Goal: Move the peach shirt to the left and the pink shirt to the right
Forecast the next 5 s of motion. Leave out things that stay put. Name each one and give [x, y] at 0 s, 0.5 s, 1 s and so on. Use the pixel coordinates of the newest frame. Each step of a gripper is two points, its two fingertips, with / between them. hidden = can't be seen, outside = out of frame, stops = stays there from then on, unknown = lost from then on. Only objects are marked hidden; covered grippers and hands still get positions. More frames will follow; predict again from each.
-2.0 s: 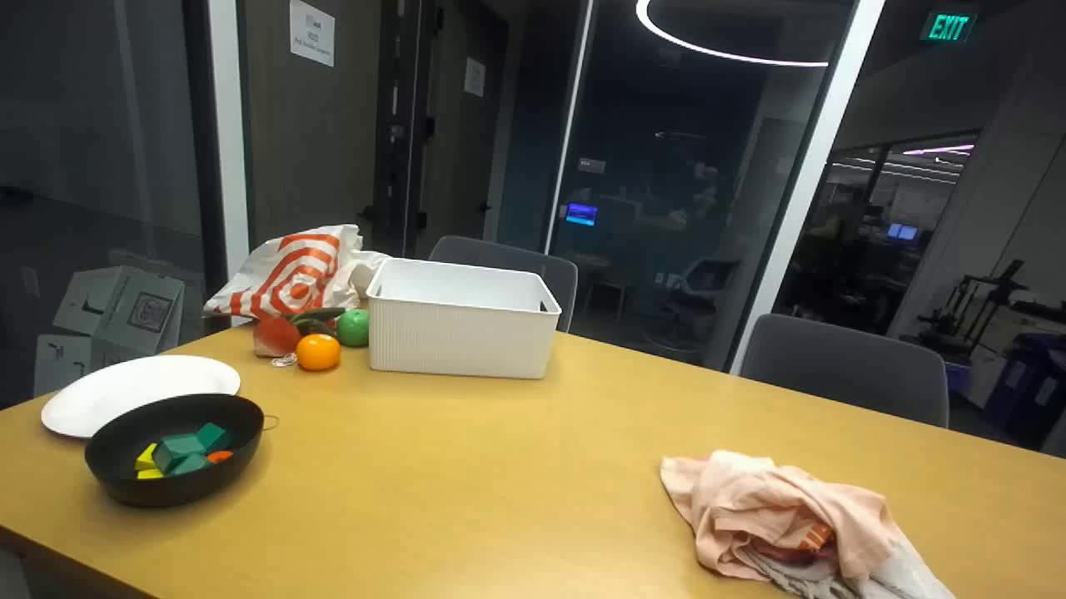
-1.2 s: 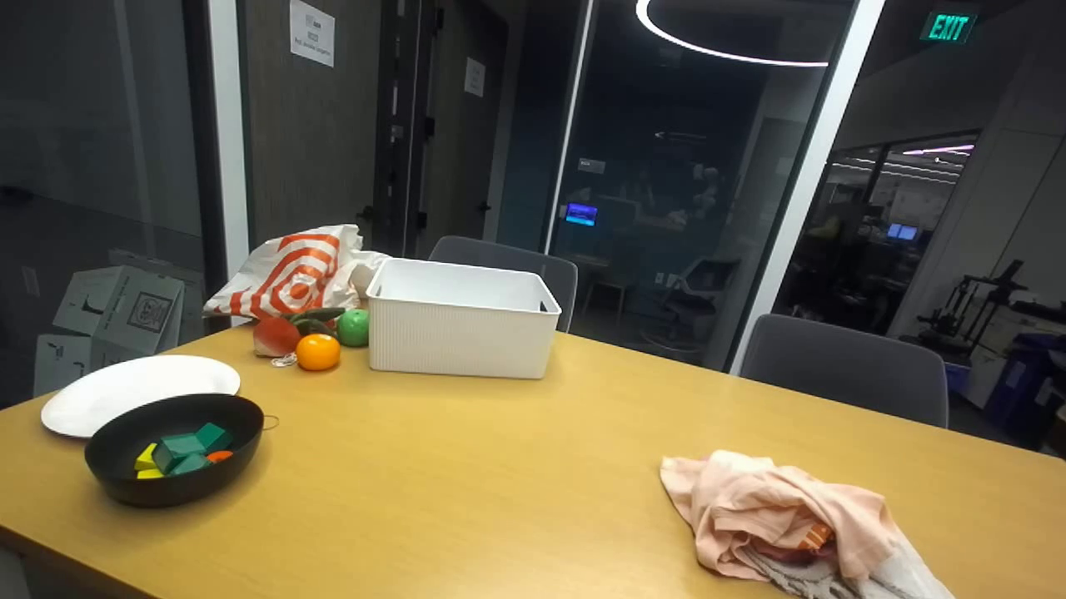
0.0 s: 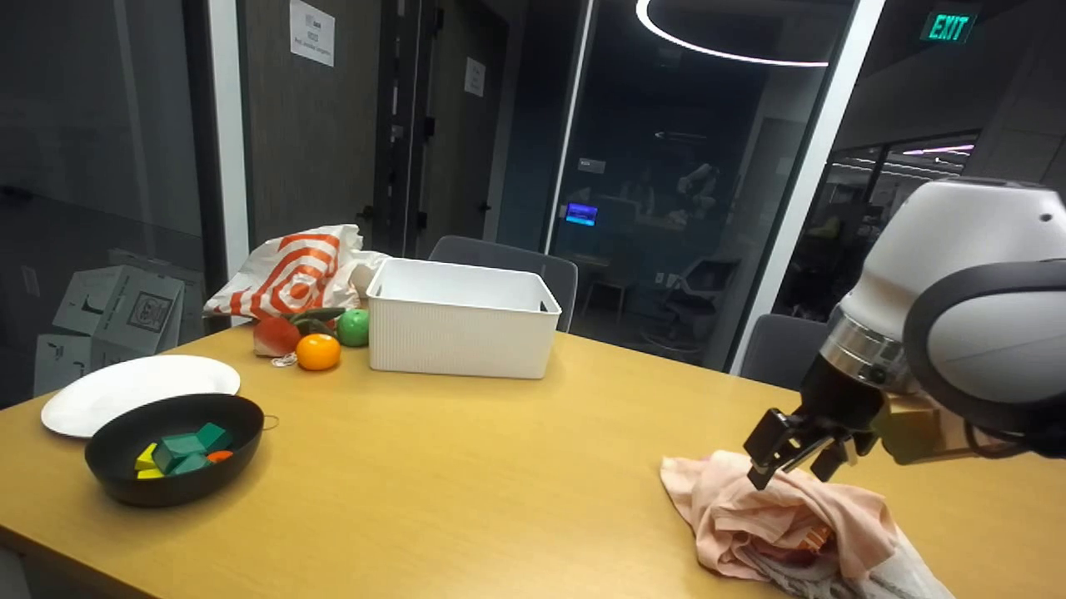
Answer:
peach shirt: [776, 514] [776, 514] [776, 516] [776, 517] [775, 517] [775, 517] [773, 512] [759, 466] [730, 405] [682, 381] [639, 415]
pink shirt: hidden hidden hidden hidden hidden hidden [796, 537] [803, 527] [780, 511] [751, 500] [743, 502]
gripper: [815, 474]/[757, 482] [795, 471]/[743, 483] [794, 490]/[767, 496] [813, 501]/[771, 513] [792, 500]/[757, 512] [779, 494]/[774, 496] [780, 471]/[775, 472] [779, 380]/[774, 382] [753, 271]/[748, 273] [695, 196]/[690, 198] [638, 192]/[635, 192]

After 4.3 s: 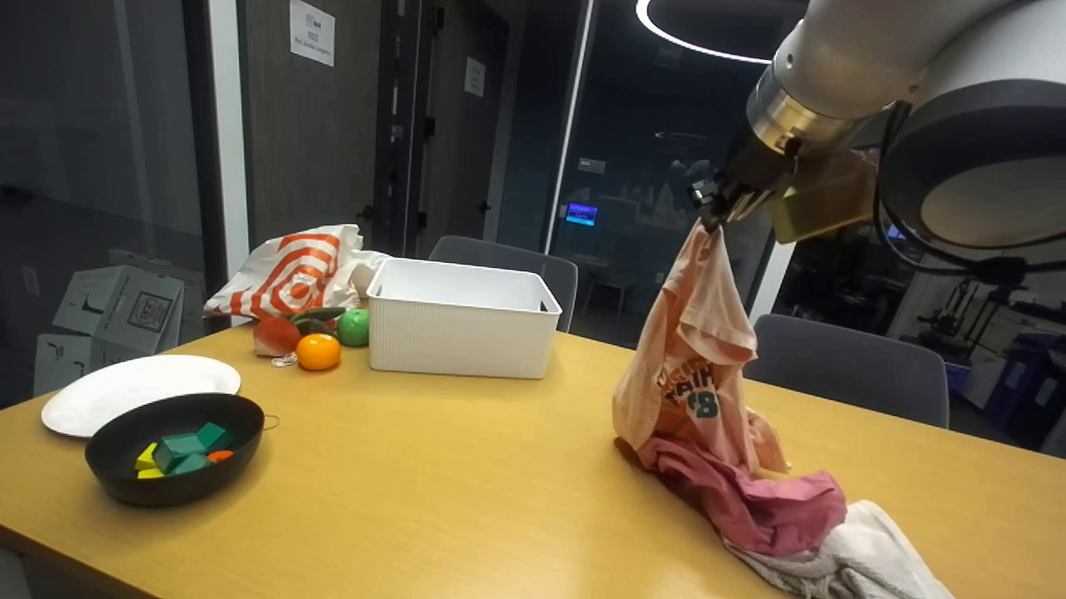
peach shirt: [696, 369] [653, 404] [611, 438] [577, 467] [578, 475] [578, 476] [578, 476] [578, 476] [578, 476] [578, 475] [594, 474]
pink shirt: [753, 499] [746, 501] [739, 503] [733, 504] [733, 504] [733, 504] [733, 504] [733, 504] [728, 504] [721, 501] [728, 484]
gripper: [715, 221]/[710, 223] [657, 160]/[653, 161] [598, 299]/[594, 302] [580, 380]/[572, 387] [629, 359]/[592, 379] [731, 394]/[683, 419] [752, 441]/[710, 475] [738, 457]/[700, 496] [724, 480]/[690, 518] [697, 490]/[679, 509] [700, 472]/[696, 475]

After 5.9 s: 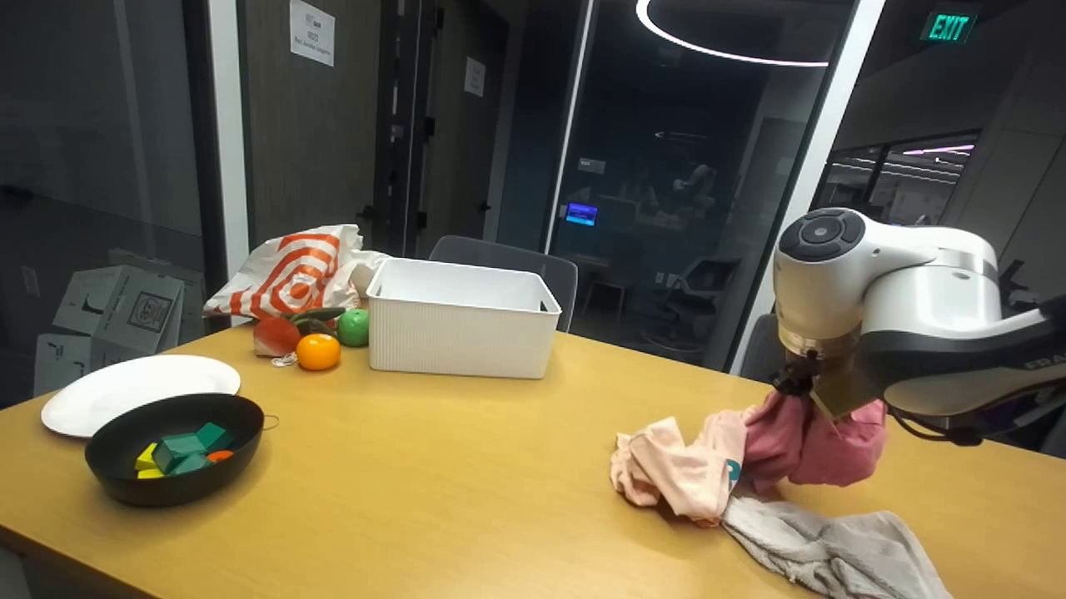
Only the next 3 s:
pink shirt: [811, 441] [920, 454] [1009, 513] [1029, 553] [1023, 564] stops
gripper: [816, 389]/[810, 391] [922, 387]/[915, 390] outside/[1060, 452] outside outside outside/[989, 436] [1002, 400]/[905, 367]

